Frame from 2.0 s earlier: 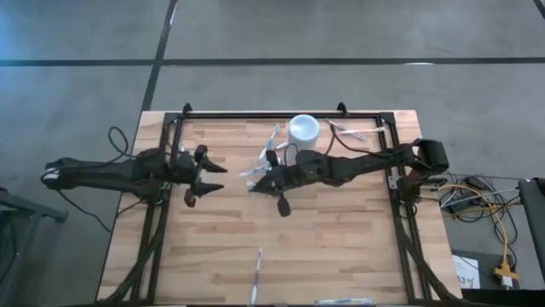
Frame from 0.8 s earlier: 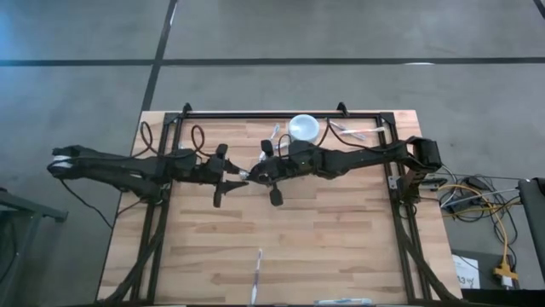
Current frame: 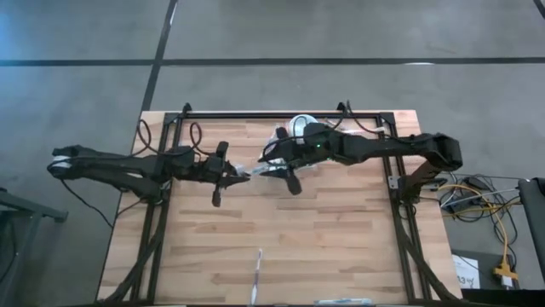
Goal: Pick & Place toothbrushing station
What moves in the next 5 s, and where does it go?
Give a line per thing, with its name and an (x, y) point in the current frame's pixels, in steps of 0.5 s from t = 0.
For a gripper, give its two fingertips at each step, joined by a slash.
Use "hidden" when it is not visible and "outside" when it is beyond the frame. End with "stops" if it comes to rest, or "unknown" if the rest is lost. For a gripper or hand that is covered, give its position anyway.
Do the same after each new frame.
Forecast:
white and blue toothbrush: (242, 173) (242, 168) (247, 164) (251, 160) (253, 161) (253, 165) (253, 169) stops
robot's left gripper: (250, 175)/(250, 177) (237, 173)/(237, 175) (241, 179)/(241, 180) (255, 151)/(255, 152) (262, 156)/(263, 157) (261, 160)/(262, 163) (255, 160)/(257, 174) (228, 145)/(230, 162) (203, 150)/(198, 162) (186, 163)/(177, 170) (194, 163)/(185, 170)
robot's right gripper: (261, 174)/(259, 162) (288, 196)/(285, 186) (307, 194)/(307, 191) (309, 192)/(309, 192) (309, 193)/(309, 193) (308, 193)/(308, 193) (309, 195)/(309, 195) stops

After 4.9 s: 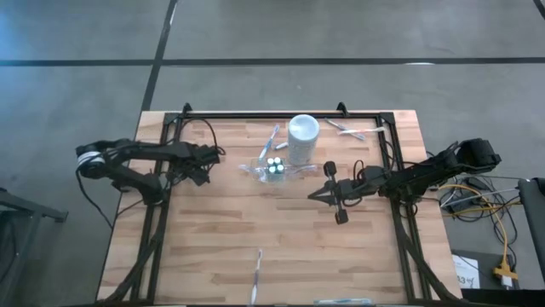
pale blue toothbrush: (187, 165) (187, 165) (199, 173) (212, 183) (226, 182) (238, 177) (247, 171) (249, 171) (253, 171) (268, 172) (282, 167)
robot's left gripper: (195, 162)/(186, 169) (191, 167)/(188, 169) (205, 171)/(205, 172) (215, 185)/(215, 185) (222, 193)/(222, 193) (239, 177)/(239, 177) (248, 172)/(248, 172) (250, 172)/(250, 172) (253, 174)/(253, 175) (251, 176)/(250, 188) (229, 170)/(228, 185)
robot's right gripper: (307, 197)/(307, 197) (307, 197)/(307, 197) (307, 198)/(307, 197) (307, 197)/(307, 197) (307, 206)/(307, 206) (283, 186)/(282, 173) (254, 180)/(254, 163) (250, 175)/(250, 165) (250, 176)/(250, 175) (255, 179)/(254, 178) (288, 167)/(288, 167)

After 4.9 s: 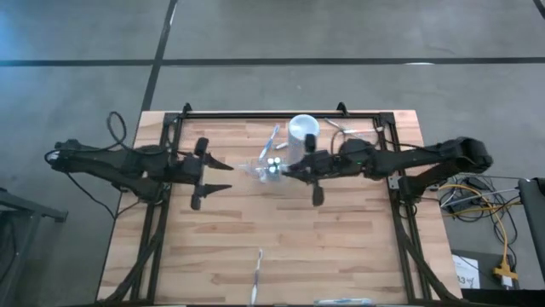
pale blue toothbrush: (280, 172) (291, 148) (286, 150) (284, 153) (287, 157) (289, 160) (290, 161) (291, 163) (293, 165) (297, 168) (298, 169)
robot's left gripper: (235, 169)/(233, 185) (226, 184)/(226, 185) (222, 193)/(222, 194) (221, 200)/(221, 201) (221, 202)/(221, 202) (220, 201)/(220, 202) (220, 201)/(220, 201) (220, 201)/(220, 201) (220, 200)/(219, 200) stops
robot's right gripper: (282, 172)/(282, 172) (291, 146)/(291, 145) (282, 144)/(282, 143) (281, 150)/(281, 150) (286, 155)/(286, 155) (284, 157)/(284, 157) (284, 154)/(284, 153) (283, 156)/(283, 154) (283, 154)/(286, 148) (289, 147)/(293, 140) (273, 156)/(273, 155)

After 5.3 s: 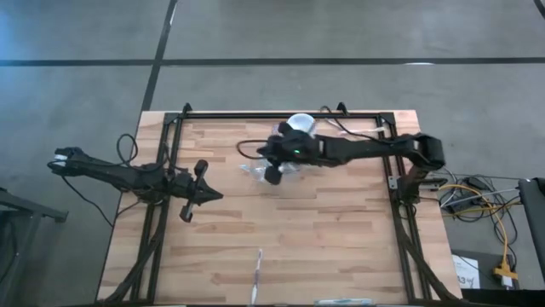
white and purple toothbrush: (256, 277) (256, 277) (256, 277) (256, 277) (256, 277) (256, 277) (256, 277) (256, 277) (256, 277) (256, 277) (247, 269)
robot's left gripper: (223, 196)/(223, 197) (223, 197)/(223, 197) (222, 197)/(222, 197) (219, 195)/(219, 195) (223, 212)/(223, 213) (231, 226)/(231, 226) (239, 243)/(239, 245) (256, 261)/(260, 266) (256, 268)/(266, 277) (253, 263)/(263, 272) (251, 264)/(252, 265)
robot's right gripper: (257, 153)/(257, 152) (270, 154)/(270, 154) (296, 148)/(296, 147) (318, 151)/(318, 151) (323, 192)/(323, 192) (324, 194)/(324, 194) (324, 185)/(324, 185) (327, 195)/(327, 195) (328, 197)/(328, 197) (328, 197)/(328, 197) (331, 203)/(331, 203)

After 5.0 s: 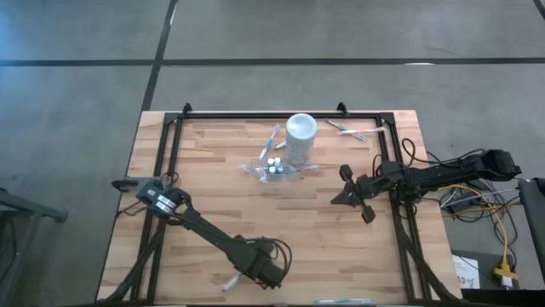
white and purple toothbrush: (247, 269) (240, 230) (238, 204) (237, 175) (248, 156) (255, 153) stops
robot's left gripper: (251, 264)/(252, 265) (252, 233)/(252, 233) (247, 201)/(247, 201) (242, 176)/(242, 176) (256, 159)/(256, 159) (258, 156)/(258, 156) (259, 157)/(259, 157) (259, 158)/(261, 159) (254, 152)/(261, 159) (254, 171)/(256, 176) (244, 180)/(244, 181)
robot's right gripper: (331, 203)/(331, 203) (331, 205)/(331, 205) (333, 204)/(333, 203) (335, 201)/(335, 201) (336, 200)/(336, 200) (336, 199)/(336, 199) (336, 200)/(336, 200) (336, 199)/(336, 199) (336, 200)/(336, 200) (335, 196)/(335, 196) (334, 164)/(334, 164)

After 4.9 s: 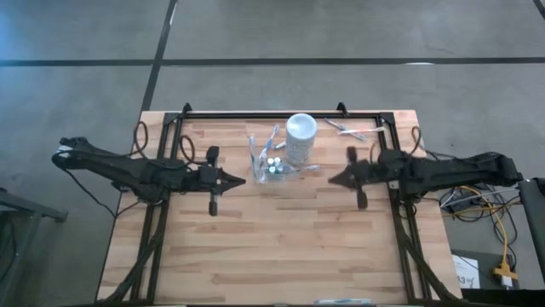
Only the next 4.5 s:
robot's right gripper: (328, 181)/(328, 181) (361, 137)/(361, 137) (365, 132)/(365, 132) (348, 129)/(349, 126) (345, 135)/(346, 128) (346, 136)/(348, 129) (347, 138)/(348, 134) (347, 154)/(347, 153) (345, 152)/(345, 152) (348, 134)/(349, 134)

